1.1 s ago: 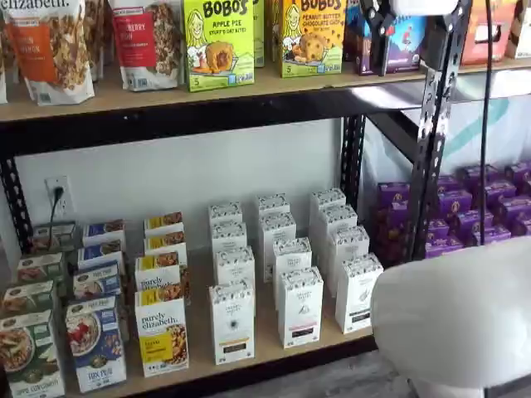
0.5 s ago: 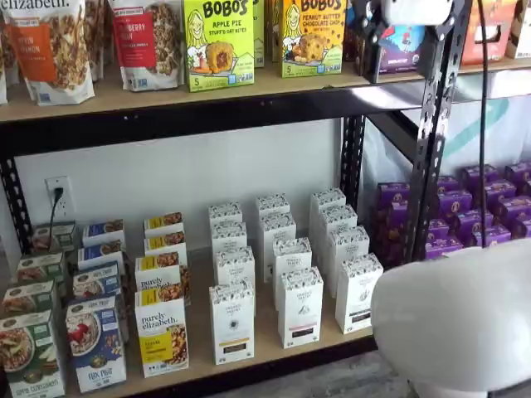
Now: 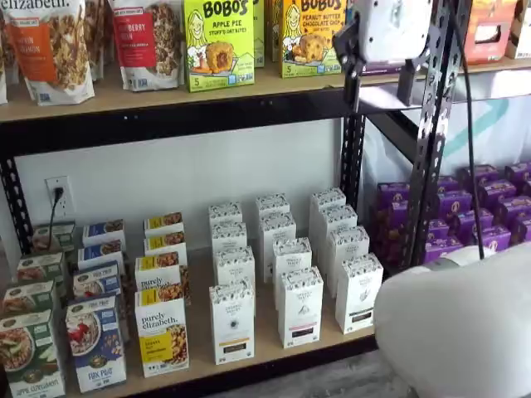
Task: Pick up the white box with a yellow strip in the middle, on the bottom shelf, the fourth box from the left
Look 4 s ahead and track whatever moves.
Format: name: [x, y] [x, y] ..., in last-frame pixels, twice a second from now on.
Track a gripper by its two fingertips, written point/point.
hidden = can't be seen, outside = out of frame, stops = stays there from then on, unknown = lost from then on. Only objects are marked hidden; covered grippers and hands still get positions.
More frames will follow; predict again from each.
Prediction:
gripper: [351, 106]/[401, 100] [335, 133]/[382, 126] [317, 169]/[361, 160] [296, 189]/[339, 181] [278, 214]/[320, 204] [260, 236]/[301, 227] [254, 253]/[293, 242] [243, 268]/[280, 260] [234, 283]/[269, 275]

